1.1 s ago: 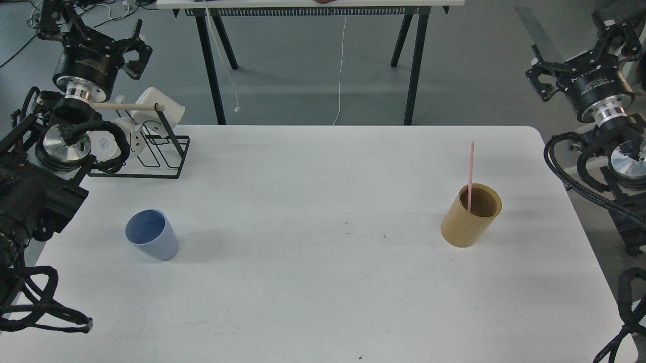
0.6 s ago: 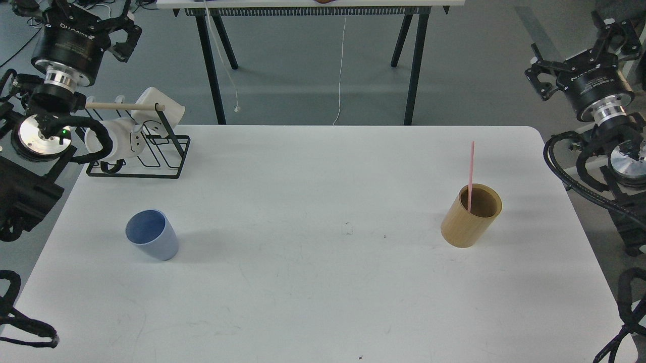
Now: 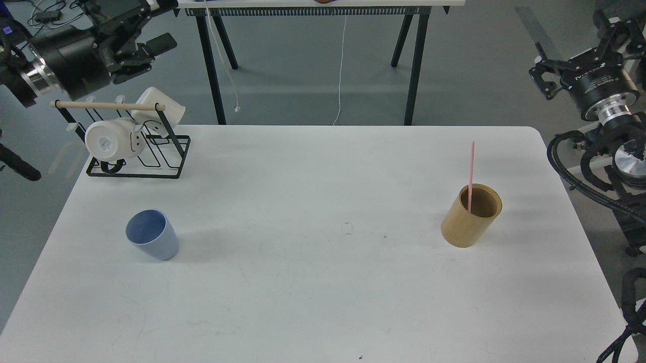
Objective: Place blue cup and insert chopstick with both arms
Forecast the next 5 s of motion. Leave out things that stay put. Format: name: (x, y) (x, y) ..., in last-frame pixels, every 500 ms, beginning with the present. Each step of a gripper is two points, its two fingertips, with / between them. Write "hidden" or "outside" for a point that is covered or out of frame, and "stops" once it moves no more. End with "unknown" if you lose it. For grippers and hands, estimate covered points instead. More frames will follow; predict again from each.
blue cup: (152, 235) (152, 235) (153, 233) (156, 229) (159, 225) (199, 209) (304, 210) (329, 229) (350, 245) stops
robot's left gripper: (181, 12)/(174, 44) (221, 154)/(196, 136) (154, 216)/(135, 196) (138, 210)/(136, 208) (141, 216)/(140, 216) (160, 179)/(160, 179) (315, 185)/(315, 184) (349, 211)/(349, 210) (348, 227)/(334, 199) (357, 49)/(336, 63) outside
robot's right gripper: (596, 12)/(540, 42) outside/(550, 29) outside/(545, 30) outside/(545, 27) outside/(549, 29) outside/(554, 28) outside outside outside outside (526, 37)/(531, 70)

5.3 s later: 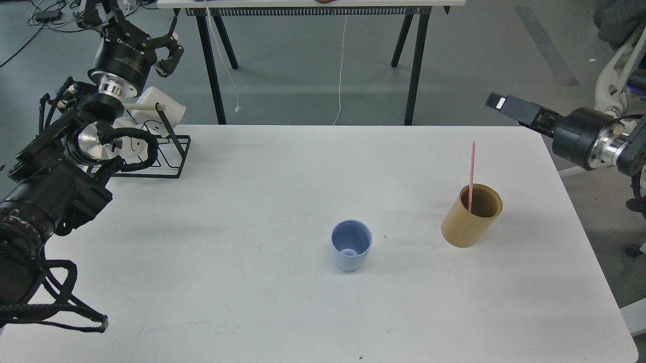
pink chopstick: (470, 188) (470, 188) (472, 186) (482, 176) (495, 133) (438, 98) (358, 175) (355, 197) (353, 212) stops
robot's left gripper: outside/(177, 27) outside/(173, 31) outside/(170, 30) outside/(164, 31) outside/(160, 29) outside/(155, 27) outside/(145, 25) outside/(145, 24) outside/(144, 24) outside/(149, 25) outside/(161, 27)
robot's right gripper: (486, 109)/(512, 118) (473, 164)/(492, 160) (467, 168)/(477, 165) (468, 164)/(469, 163) (504, 122)/(505, 121) (416, 75)/(416, 75) (355, 150)/(355, 150) (347, 175)/(352, 174) (345, 174)/(367, 167) (398, 31)/(415, 62) outside/(502, 17)

